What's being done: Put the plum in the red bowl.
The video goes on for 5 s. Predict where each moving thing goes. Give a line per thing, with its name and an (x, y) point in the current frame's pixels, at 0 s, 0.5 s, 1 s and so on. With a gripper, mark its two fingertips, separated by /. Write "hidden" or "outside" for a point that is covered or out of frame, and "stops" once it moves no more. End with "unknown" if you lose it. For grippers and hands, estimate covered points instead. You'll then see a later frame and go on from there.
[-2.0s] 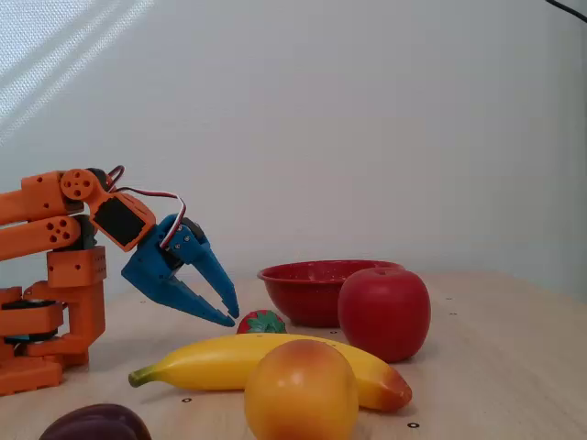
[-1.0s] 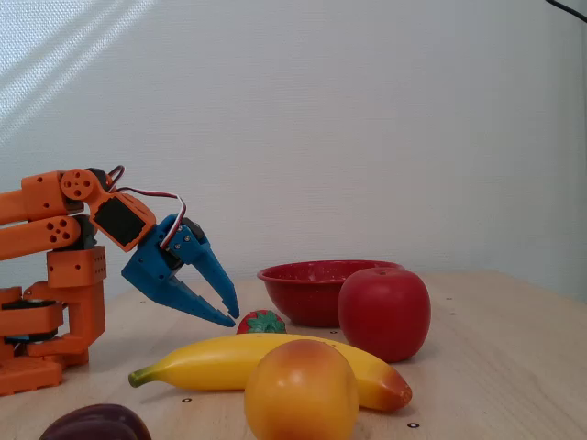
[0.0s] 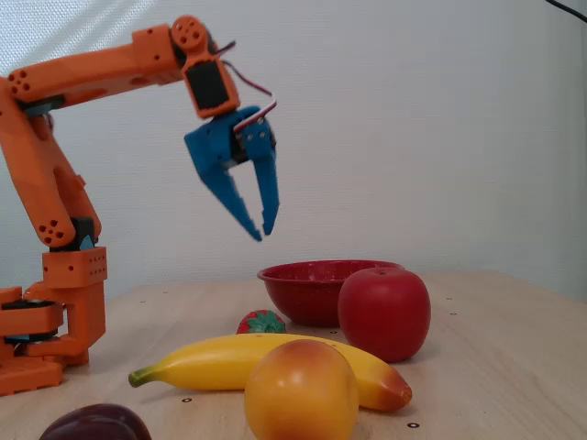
dark purple plum: (94, 438) (94, 438) (94, 438) (94, 438) (119, 435) (124, 430) (128, 427) (135, 426) (133, 426) (120, 428) (139, 431)
blue gripper: (260, 240)/(268, 234) (223, 255)/(240, 249) (59, 380)/(185, 354) (25, 434)/(218, 397) (30, 422)/(226, 361) (29, 387)/(217, 321) (22, 386)/(203, 323) (12, 408)/(186, 352) (8, 438)/(198, 415) (8, 438)/(201, 425) (64, 438)/(243, 418)

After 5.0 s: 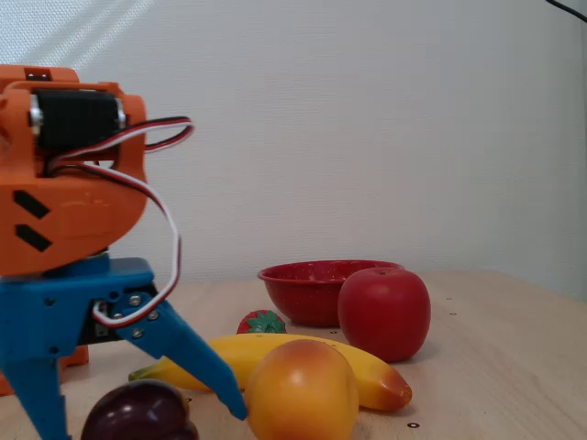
dark purple plum: (139, 431) (133, 405) (126, 379) (173, 290) (298, 142) (333, 147) (340, 227) (350, 280) (359, 287) stops
yellow-orange peach: (302, 396) (312, 396) (322, 396) (319, 396) (301, 395) (299, 395) (312, 396) (320, 396) stops
blue gripper: (64, 438)/(243, 418) (65, 425)/(223, 404) (65, 410)/(204, 389) (122, 330)/(242, 305) (271, 174)/(346, 141) (318, 168)/(366, 131) (319, 227)/(371, 194) (319, 250)/(369, 223) (310, 210)/(342, 194) (288, 157)/(295, 150) (211, 200)/(218, 192)

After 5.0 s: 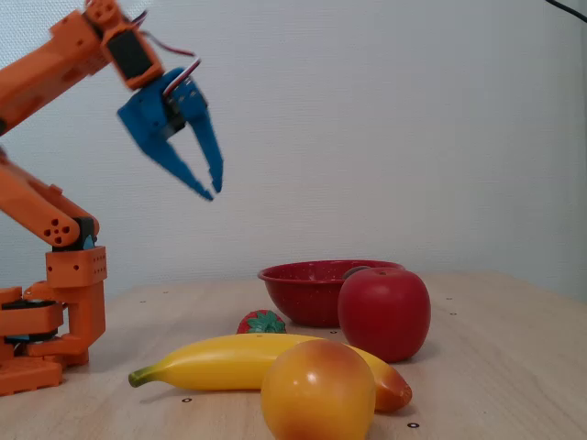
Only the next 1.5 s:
blue gripper: (211, 200)/(218, 192) (204, 273)/(208, 265) (216, 296)/(220, 287) (228, 318)/(232, 309)

